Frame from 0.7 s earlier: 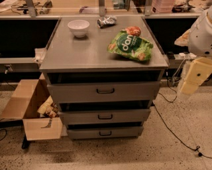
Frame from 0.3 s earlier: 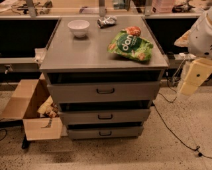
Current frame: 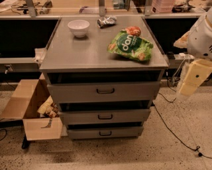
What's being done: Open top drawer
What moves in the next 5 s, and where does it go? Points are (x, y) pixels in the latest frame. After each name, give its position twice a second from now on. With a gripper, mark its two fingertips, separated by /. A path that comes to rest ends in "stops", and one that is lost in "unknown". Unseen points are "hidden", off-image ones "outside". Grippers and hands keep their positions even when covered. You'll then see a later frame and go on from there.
gray drawer with black handle: (104, 88) (104, 88) (104, 88) (104, 88) (104, 88) (104, 88) (104, 88) (104, 88) (104, 89) (104, 92) (105, 94)
robot gripper with yellow fingers: (174, 45)/(179, 99) (156, 67)/(166, 115) (142, 85)/(154, 127) (134, 94)/(147, 132) (134, 90)/(147, 129) (132, 84)/(144, 119) (130, 77)/(142, 110) (131, 80)/(139, 106) (132, 82)/(136, 102) (133, 89)/(134, 99) (133, 92)/(135, 101)

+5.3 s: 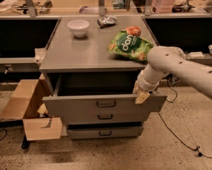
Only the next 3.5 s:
gray drawer with black handle: (105, 95) (105, 95) (105, 94) (105, 94) (105, 94) (105, 97) (105, 105) (105, 110)
robot gripper with yellow fingers: (133, 94)/(136, 103) (132, 90)/(137, 105) (130, 78)/(141, 112) (131, 81)/(143, 115) (131, 86)/(142, 120) (132, 95)/(141, 123) (133, 108)/(140, 125) (134, 118)/(138, 127)

